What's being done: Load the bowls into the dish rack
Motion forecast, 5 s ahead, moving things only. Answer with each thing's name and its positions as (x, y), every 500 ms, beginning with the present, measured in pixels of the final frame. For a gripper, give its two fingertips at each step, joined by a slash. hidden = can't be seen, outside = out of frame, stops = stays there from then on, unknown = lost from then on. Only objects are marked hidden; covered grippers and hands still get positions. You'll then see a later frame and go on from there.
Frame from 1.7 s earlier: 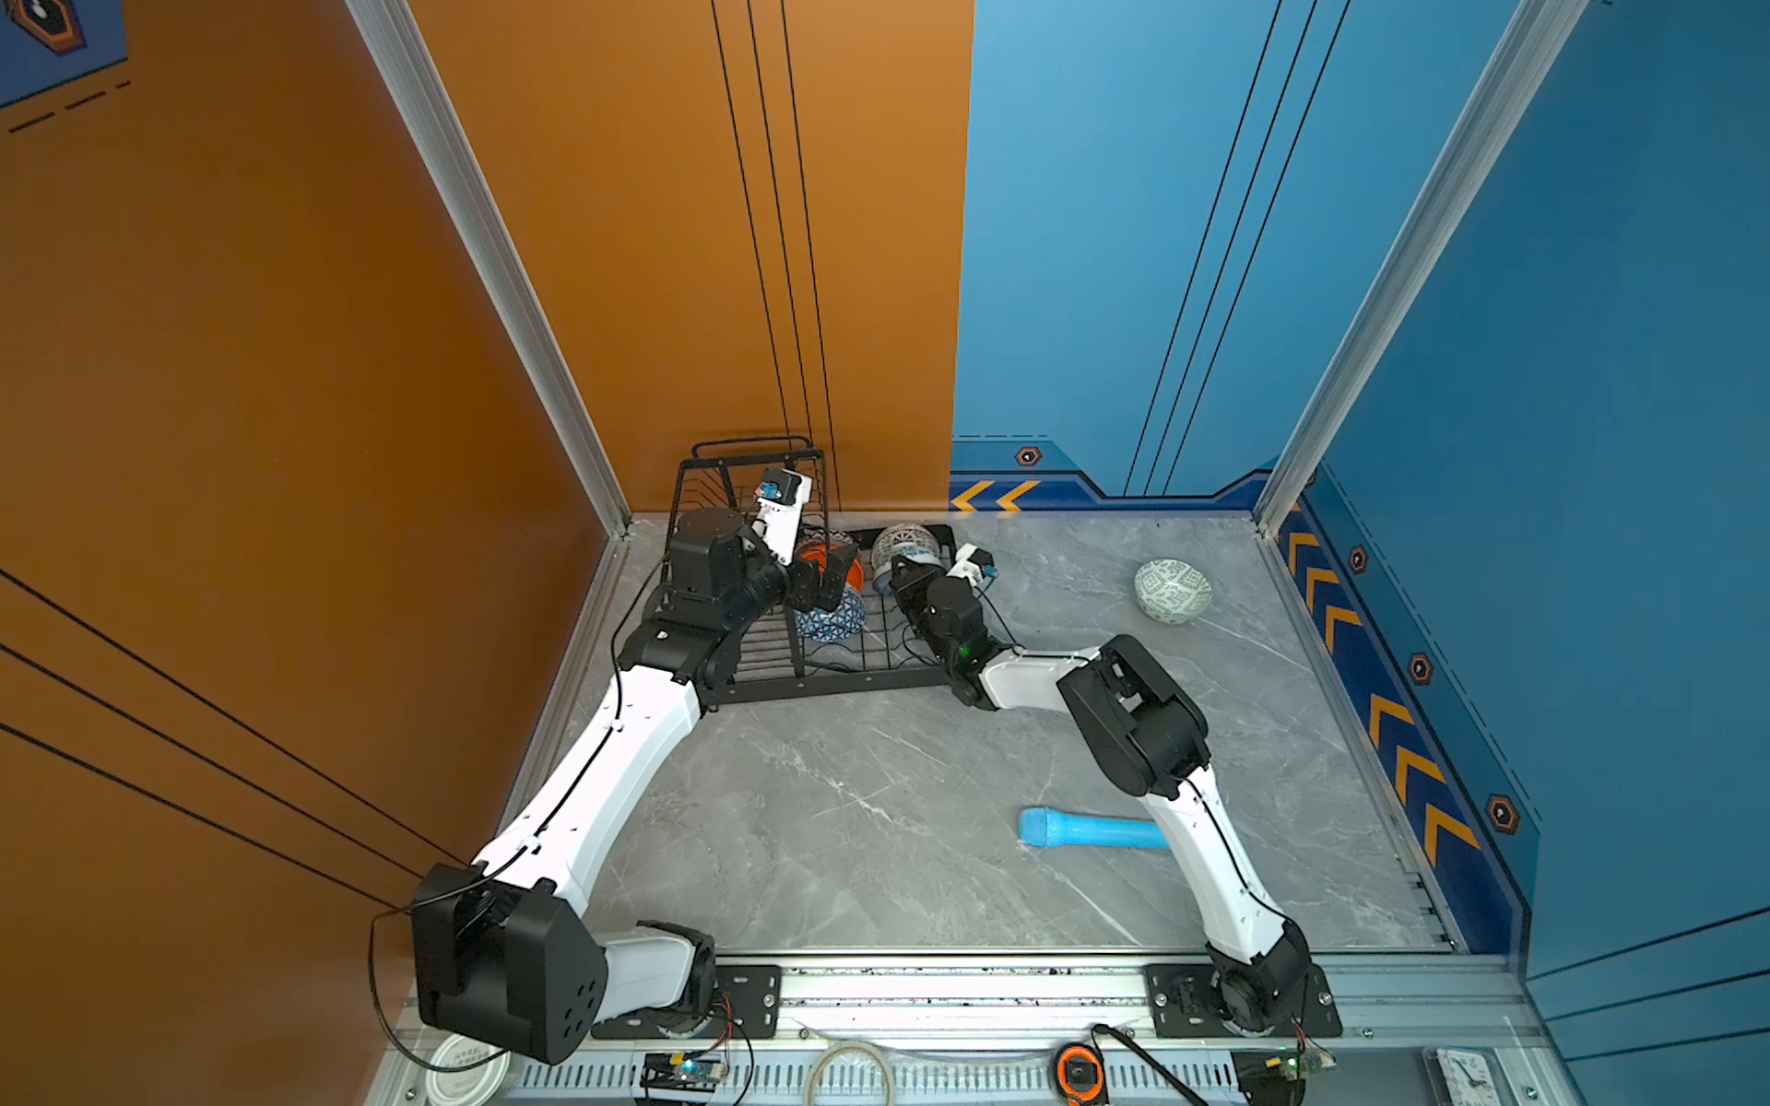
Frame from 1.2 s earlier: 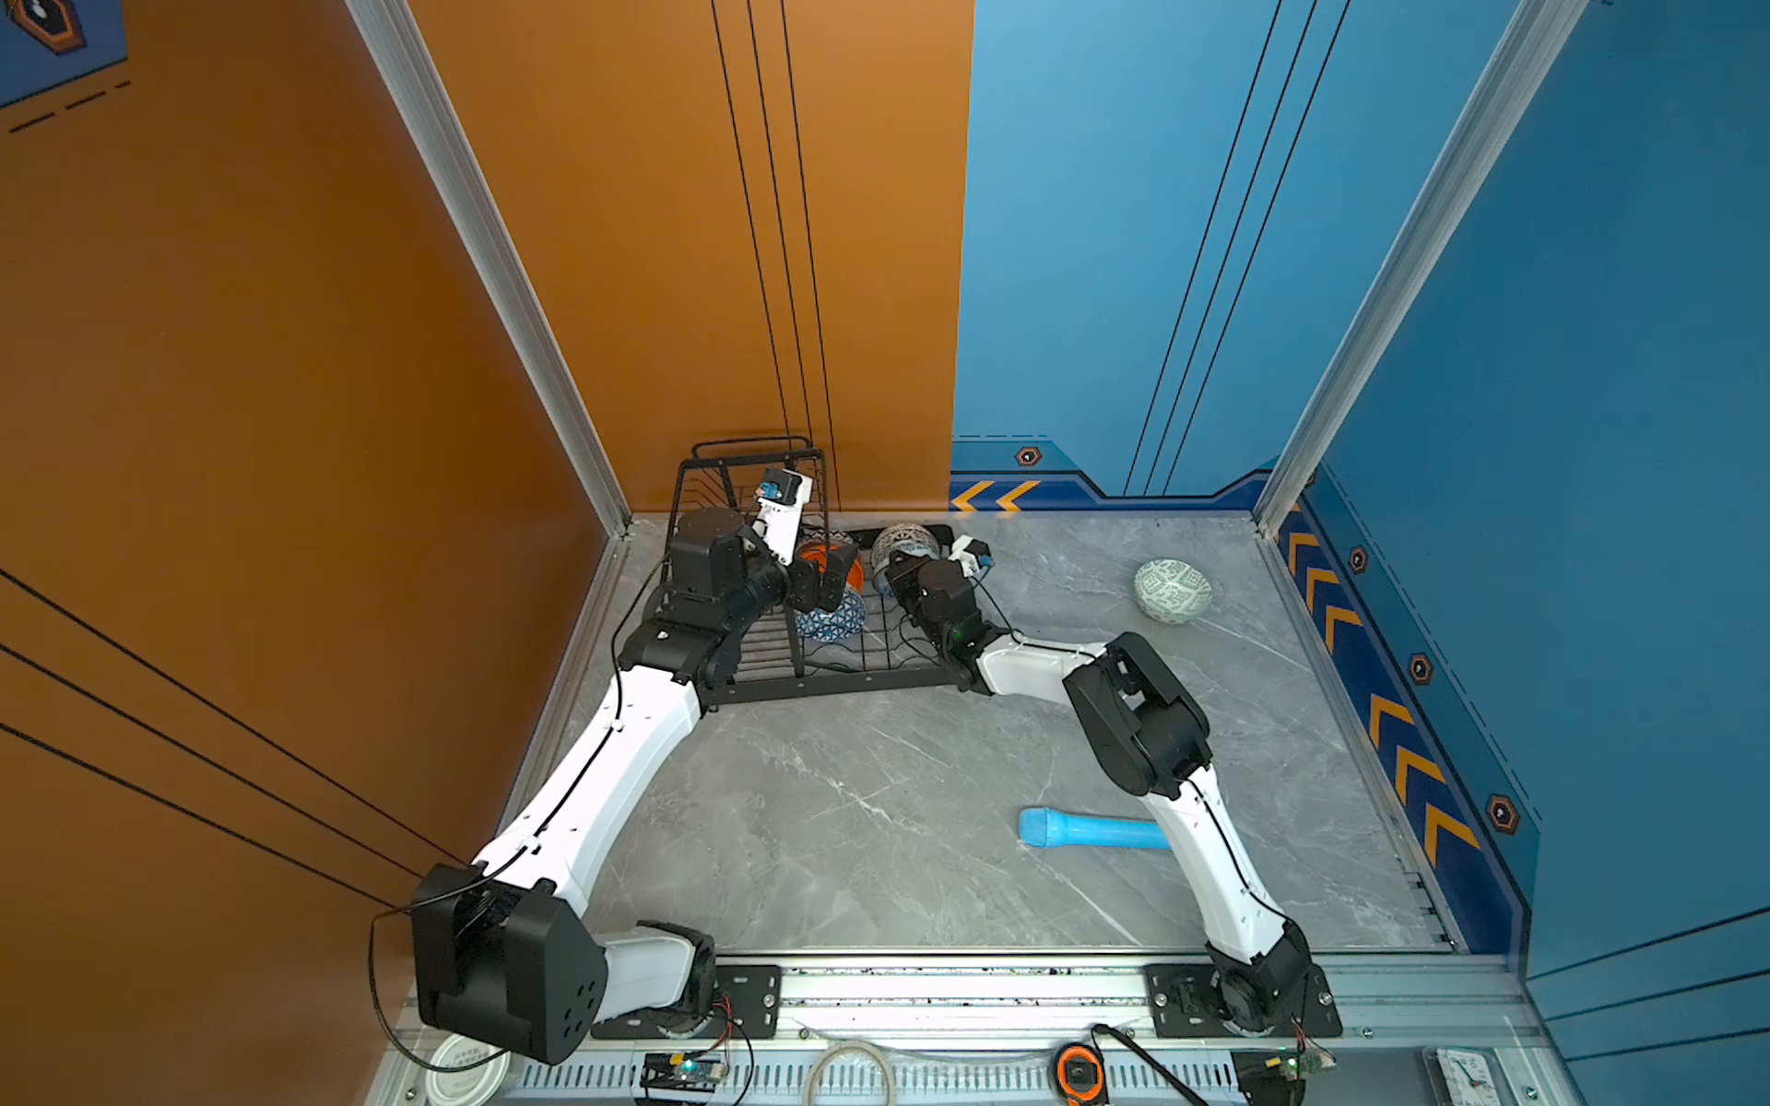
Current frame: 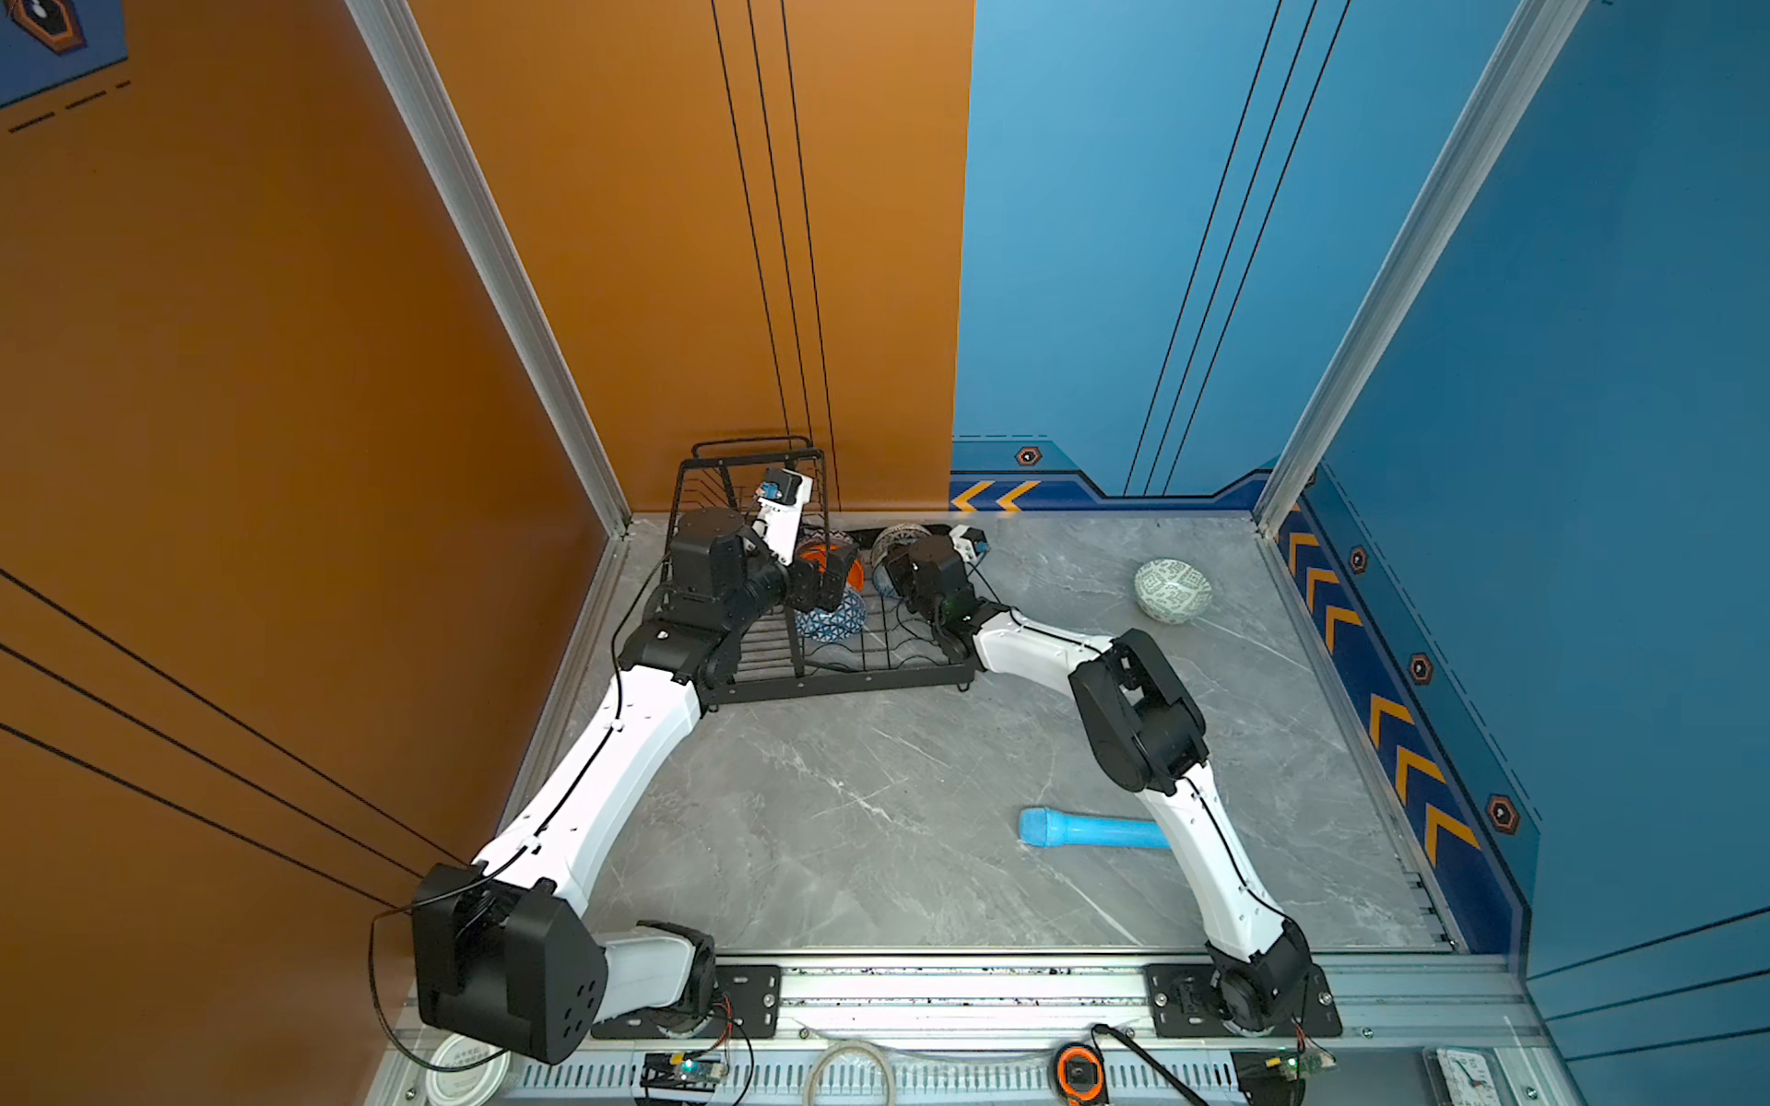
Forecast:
robot's left gripper: (790, 523)/(856, 549) (790, 523)/(856, 550) (790, 523)/(857, 550) (790, 523)/(857, 550) (790, 523)/(857, 550) (790, 523)/(857, 550) (790, 523)/(857, 550) (790, 523)/(857, 550) (790, 523)/(857, 550) (839, 532)/(905, 571) (929, 556)/(992, 603)
robot's right gripper: (892, 546)/(894, 550) (890, 541)/(892, 547) (890, 540)/(894, 550) (890, 539)/(896, 553) (890, 539)/(898, 559) (893, 543)/(904, 566) (889, 538)/(905, 572) (887, 509)/(909, 556) (906, 535)/(929, 582) (980, 495)/(1005, 541) (1105, 509)/(1161, 545)

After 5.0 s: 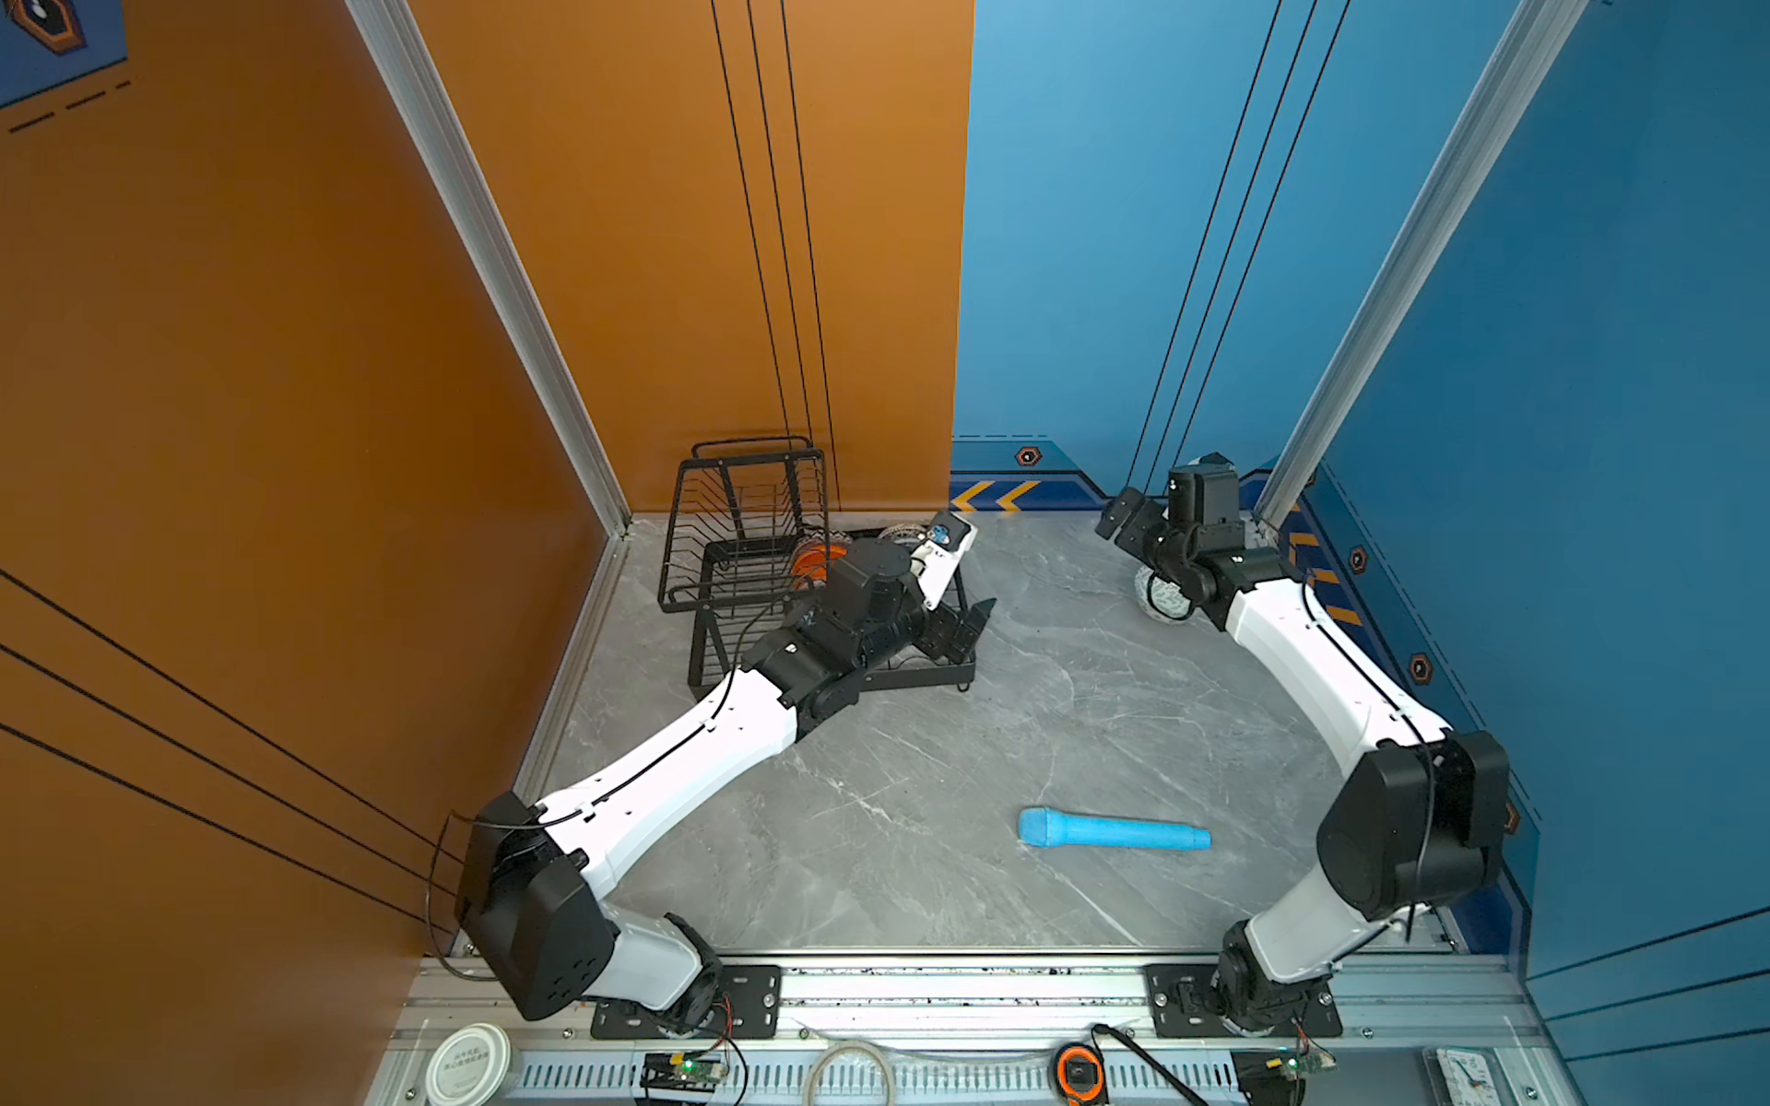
pale green patterned bowl: (1173, 589) (1173, 589) (1173, 589) hidden hidden hidden hidden (1057, 700) stops
robot's left gripper: (929, 556)/(992, 603) (951, 569)/(1014, 612) (959, 568)/(1021, 604) (970, 575)/(1031, 611) (971, 586)/(1032, 623) (945, 600)/(1010, 631) (924, 618)/(989, 643) (908, 621)/(974, 641) (895, 637)/(961, 654) (926, 673)/(991, 689) (974, 705)/(1038, 701)
robot's right gripper: (1105, 509)/(1161, 545) (1105, 566)/(1166, 581) (1124, 594)/(1168, 600) (1131, 604)/(1160, 607) (1134, 602)/(1137, 602) (1065, 630)/(1069, 629) (1035, 710)/(1038, 709) (1014, 715)/(1028, 711) (1006, 707)/(1033, 701) (1081, 670)/(1141, 678) (1114, 663)/(1179, 686)

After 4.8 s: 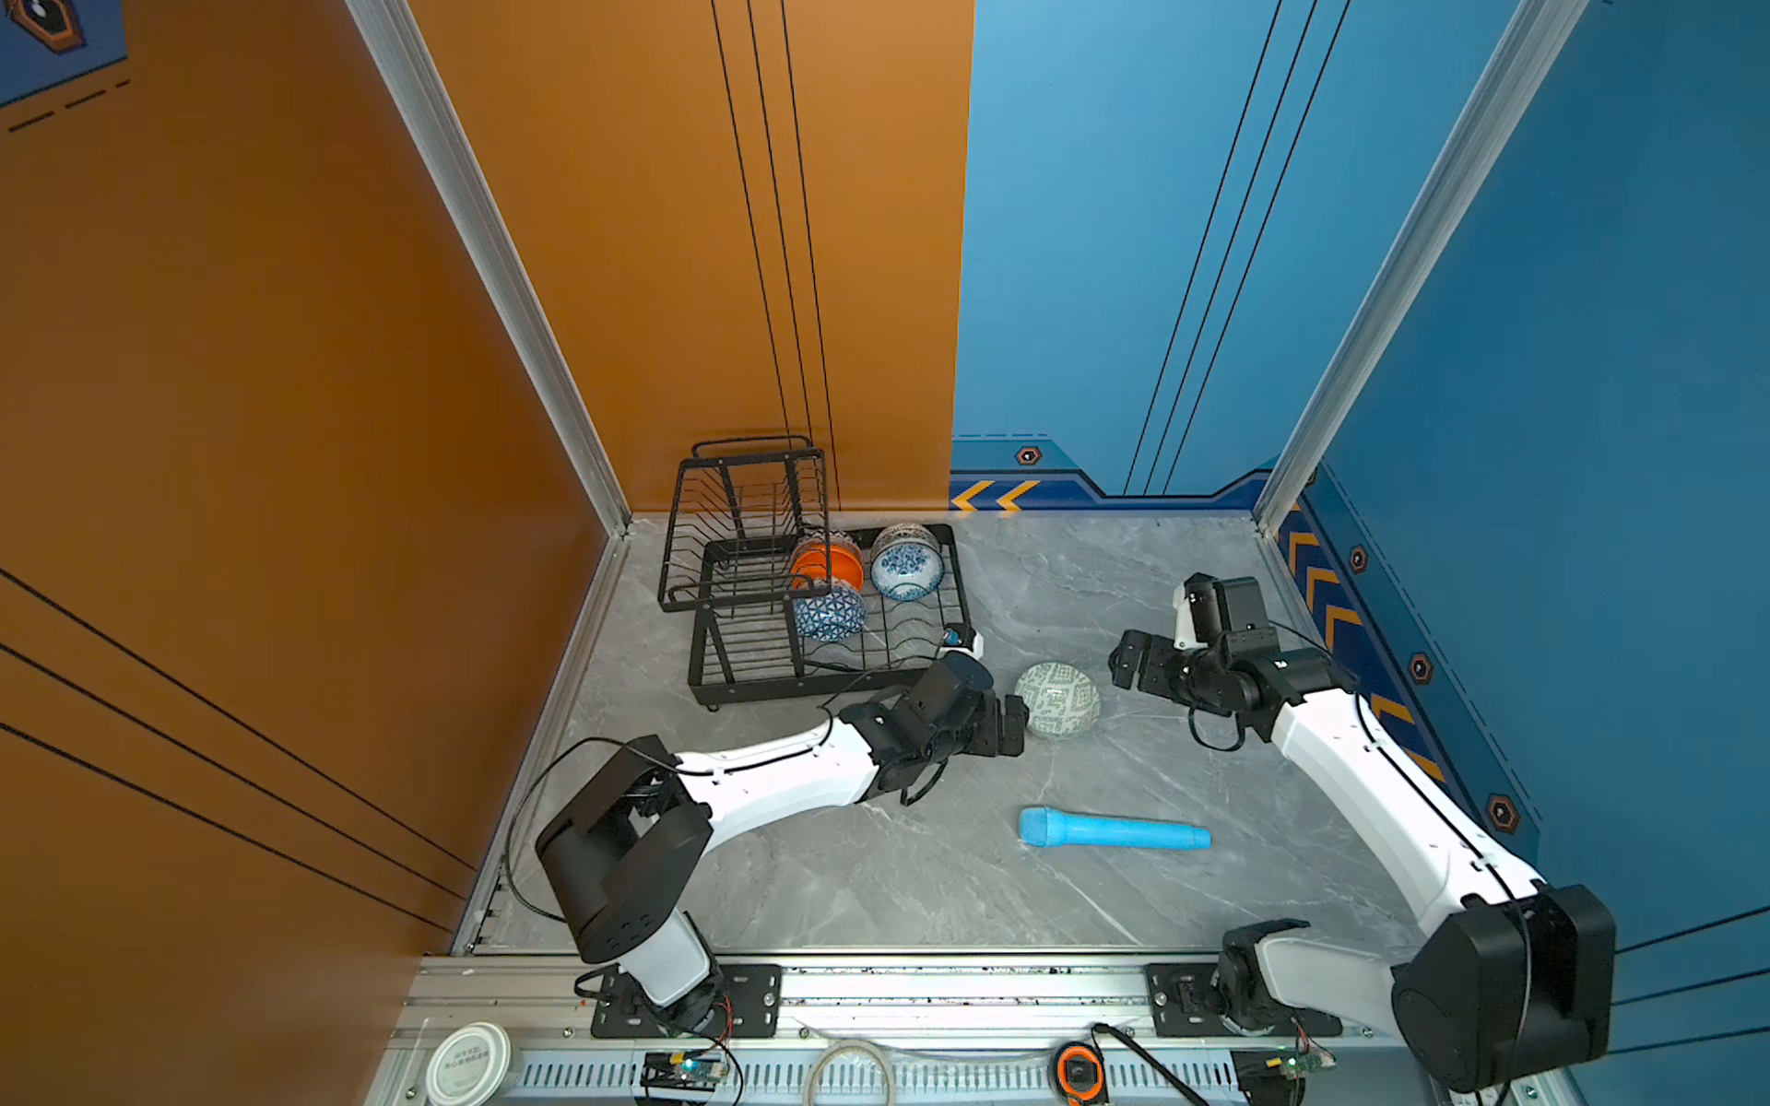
pale green patterned bowl: (1057, 700) (1057, 700) (1057, 700) (1055, 698) (1049, 692) (1039, 664) (1024, 602) (1013, 579) (1004, 581) (996, 572) (993, 570)
robot's left gripper: (960, 706)/(1025, 712) (985, 702)/(1044, 691) (1000, 715)/(1042, 707) (1024, 719)/(1044, 717) (1030, 715)/(1034, 714) (1003, 628)/(1008, 627) (981, 577)/(987, 576) (983, 572)/(989, 572) (970, 572)/(976, 572) stops
robot's right gripper: (1110, 662)/(1178, 681) (1128, 657)/(1191, 682) (1147, 664)/(1204, 697) (1155, 667)/(1208, 703) (1150, 668)/(1196, 708) (1117, 589)/(1149, 632) (1040, 524)/(1061, 570) (1008, 523)/(1019, 554) (1004, 536)/(1008, 549) (993, 543)/(994, 547) (990, 540)/(992, 544)

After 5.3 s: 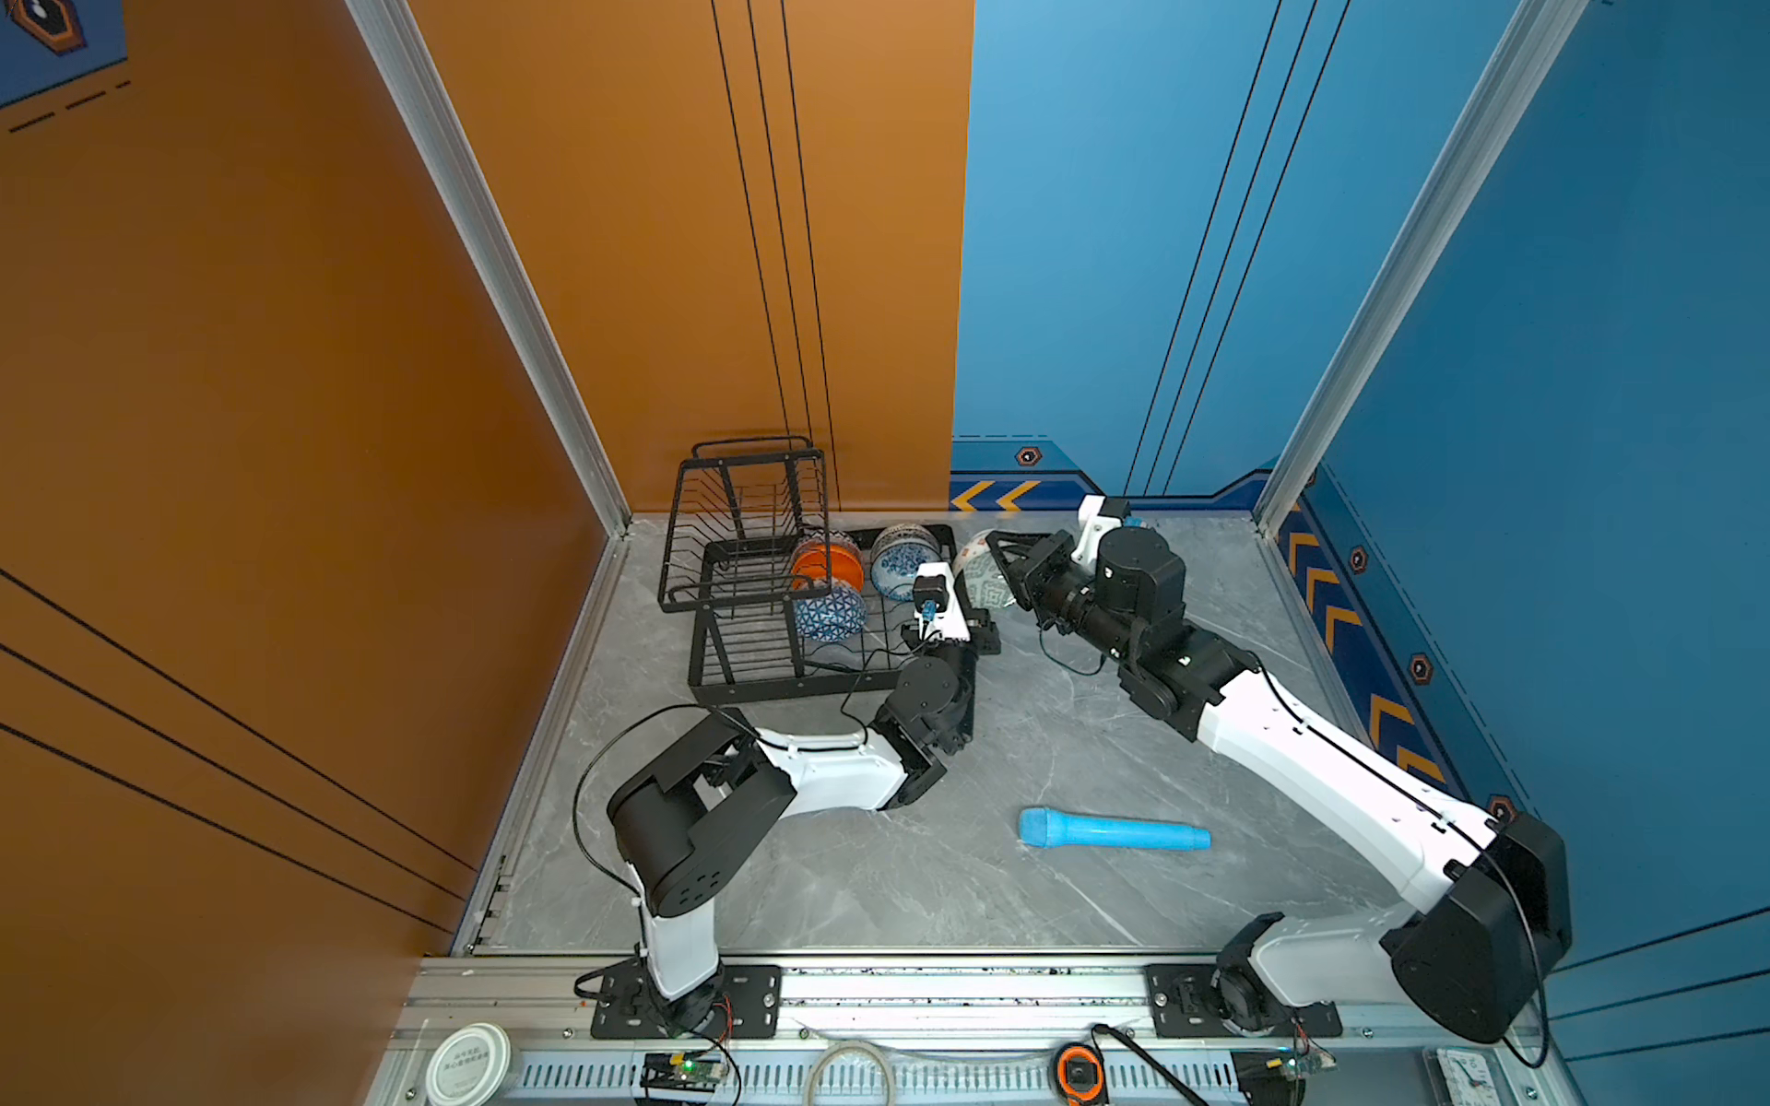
pale green patterned bowl: (993, 570) (990, 570) (987, 556) (1026, 542) (1029, 550) (1021, 556) (951, 587) (931, 583) (920, 589) stops
robot's left gripper: (955, 566)/(961, 565) (950, 566)/(957, 565) (944, 565)/(960, 564) (909, 563)/(966, 561) (876, 559)/(955, 559) (853, 541)/(928, 542) (805, 557)/(881, 564) (783, 555)/(857, 563) stops
robot's right gripper: (993, 536)/(995, 544) (1000, 530)/(1005, 543) (989, 528)/(990, 531) (1013, 520)/(1014, 523) (1019, 530)/(1020, 532) (1011, 539)/(1012, 541) (937, 576)/(938, 578) (912, 568)/(913, 569) (897, 576)/(899, 578) stops

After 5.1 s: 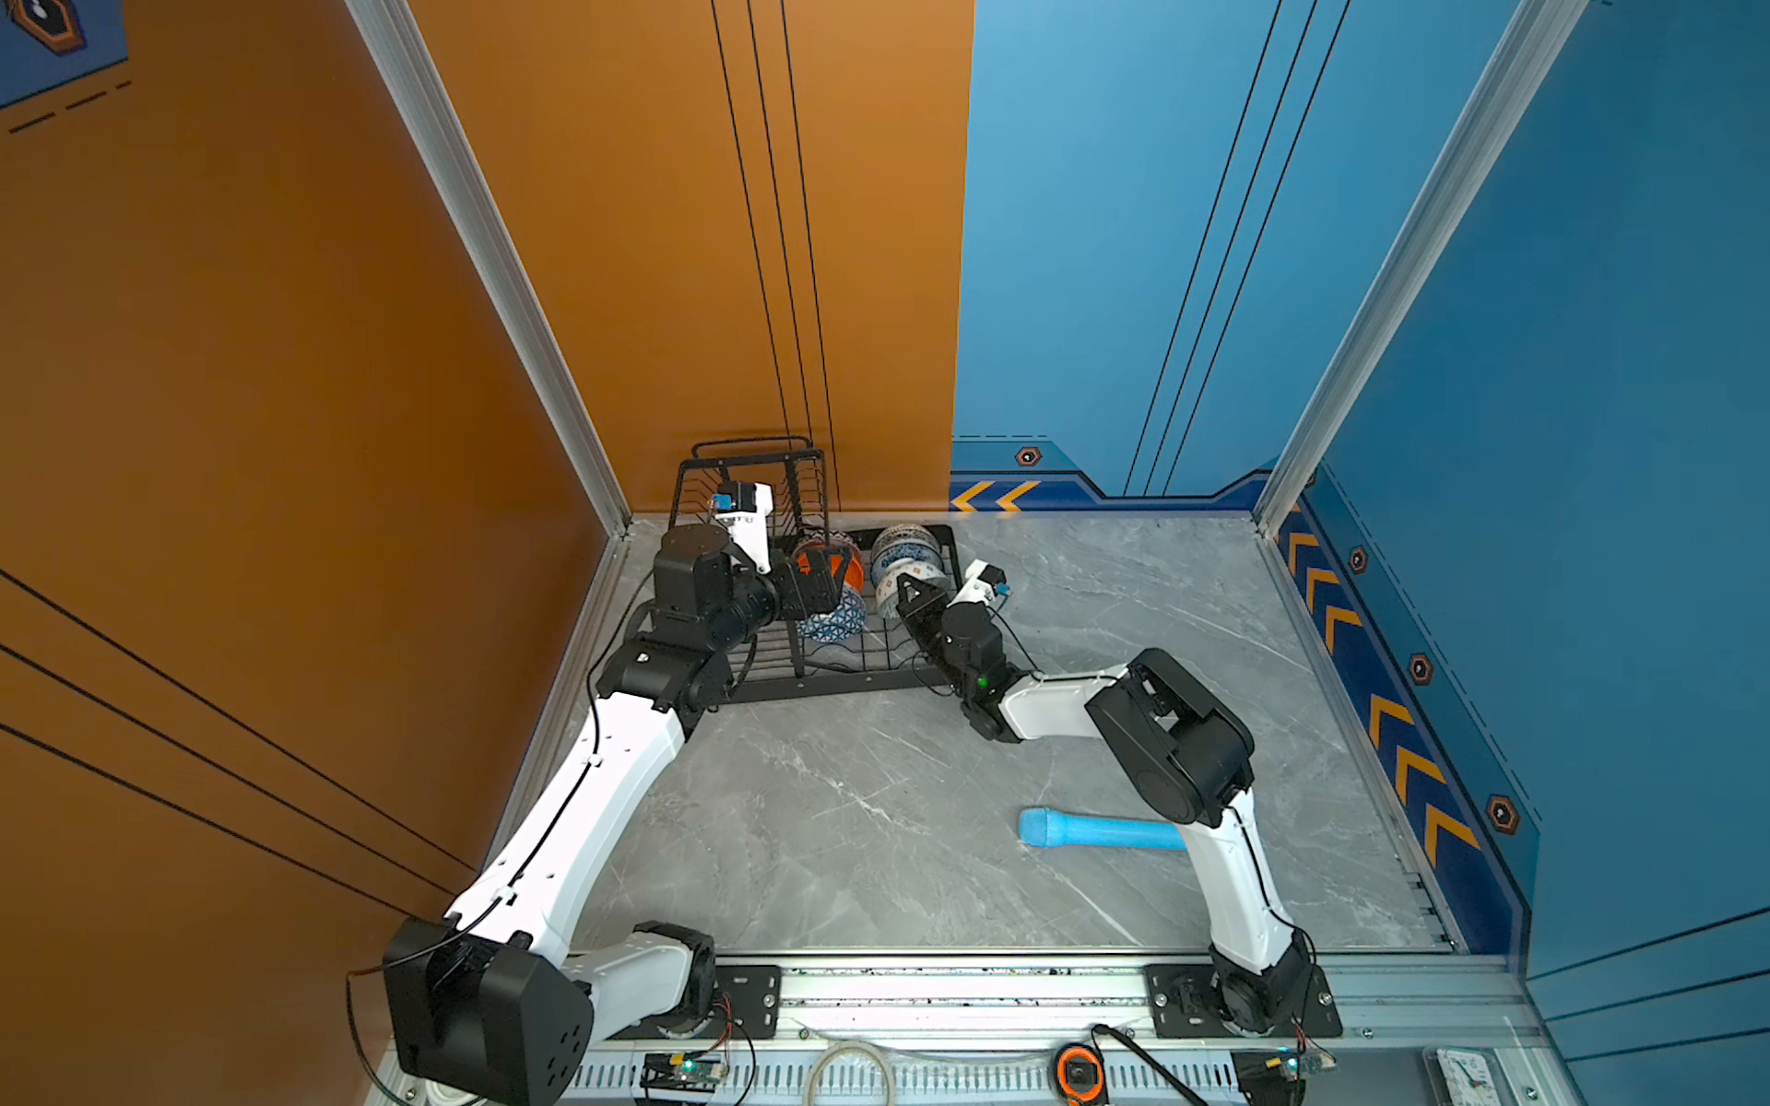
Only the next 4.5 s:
robot's right gripper: (901, 577)/(902, 579) (898, 588)/(899, 590) (898, 588)/(899, 590) (899, 589)/(900, 591) (898, 588)/(899, 591) (892, 589)/(894, 595) stops

